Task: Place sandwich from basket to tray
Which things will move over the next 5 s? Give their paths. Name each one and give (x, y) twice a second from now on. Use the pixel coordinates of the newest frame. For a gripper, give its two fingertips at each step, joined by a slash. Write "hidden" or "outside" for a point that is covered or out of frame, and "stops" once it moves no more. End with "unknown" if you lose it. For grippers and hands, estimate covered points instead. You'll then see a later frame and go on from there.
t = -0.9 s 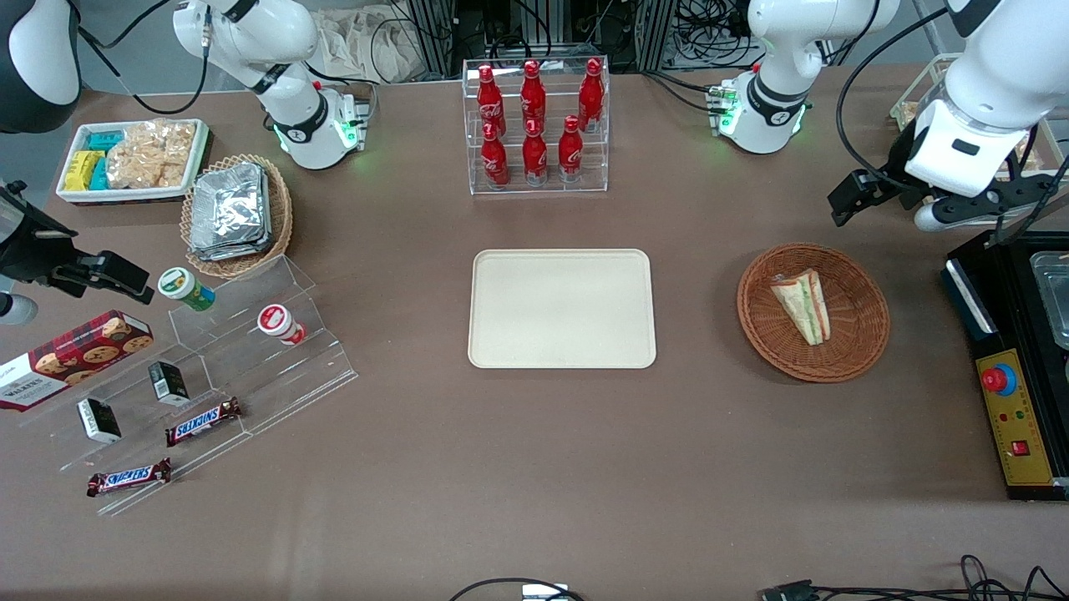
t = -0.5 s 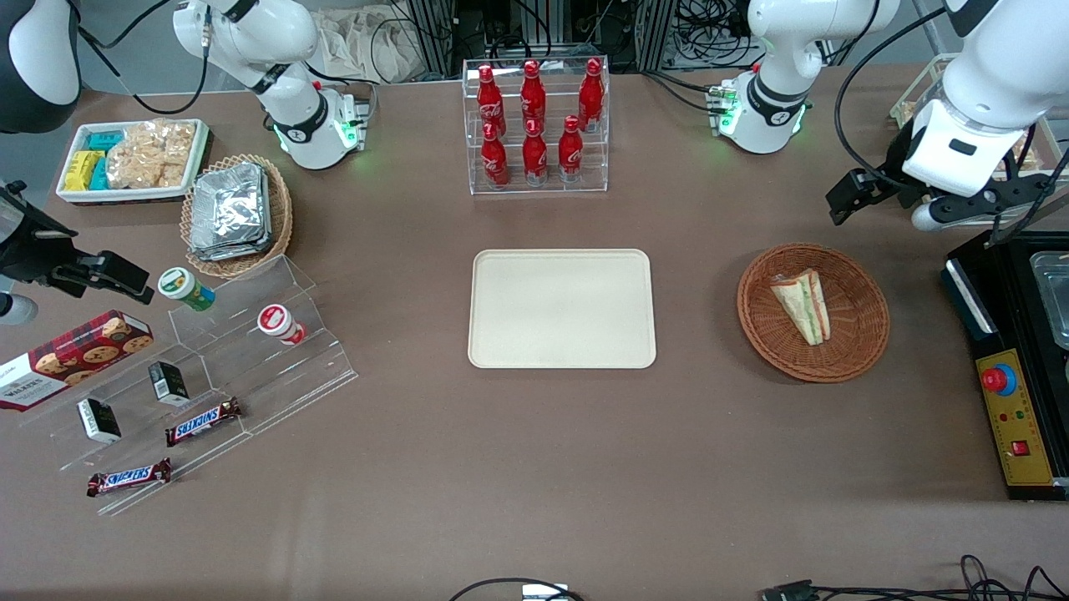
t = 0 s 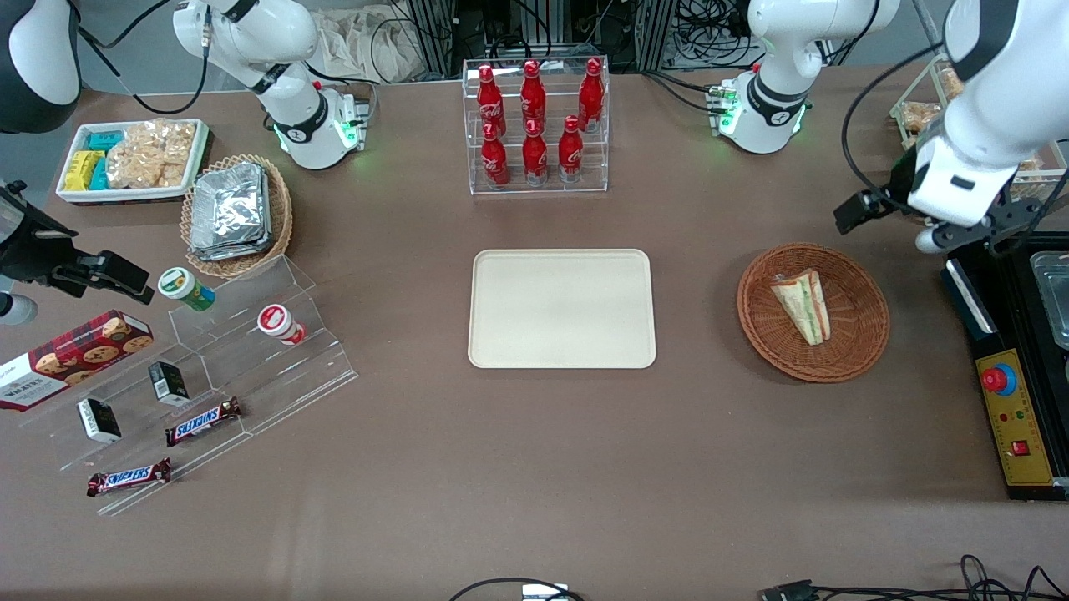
wrapped triangular sandwich: (803, 305) (803, 305) (803, 305) (803, 305) (813, 295) (838, 269) (863, 242) (878, 219) (752, 233) (641, 260) (627, 296)
gripper: (843, 230)/(899, 211) (830, 285)/(871, 264) (801, 313)/(835, 293) (798, 315)/(832, 295) (791, 315)/(816, 300) (799, 312)/(808, 306) (829, 273)/(838, 268) (882, 219)/(894, 214) (738, 219)/(753, 216) (629, 235)/(643, 232) (611, 279)/(623, 278)

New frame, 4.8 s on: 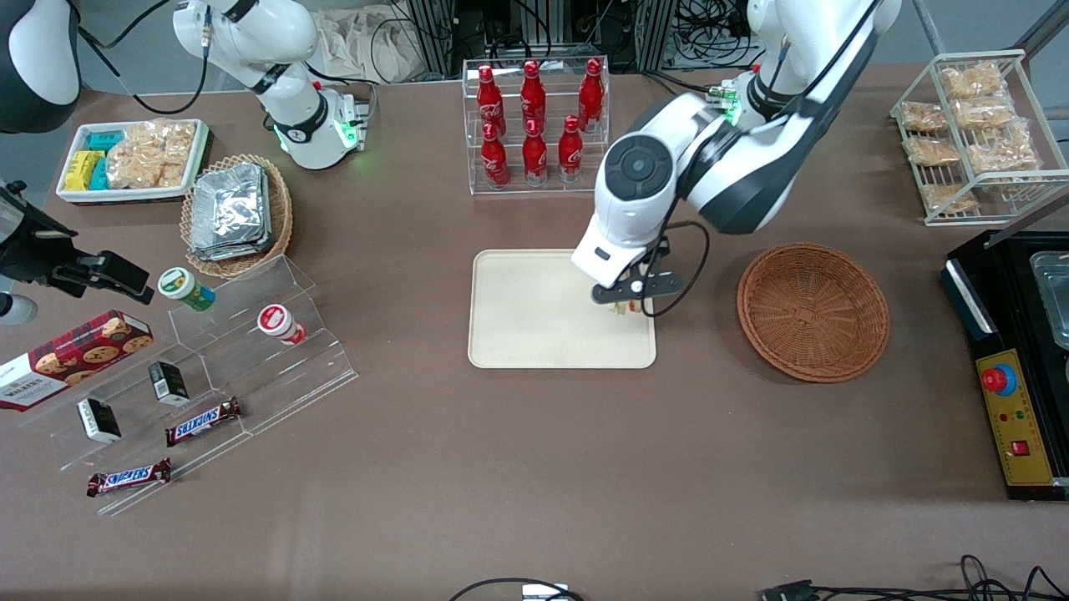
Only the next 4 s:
wrapped triangular sandwich: (630, 289) (622, 309) (621, 319) stops
gripper: (616, 268)/(629, 267) (616, 296)/(626, 295) (617, 314)/(627, 313) (604, 317)/(641, 311) (606, 323)/(650, 314) (671, 290)/(726, 274) (829, 255)/(891, 244) (884, 224)/(947, 216) (884, 224)/(948, 216)

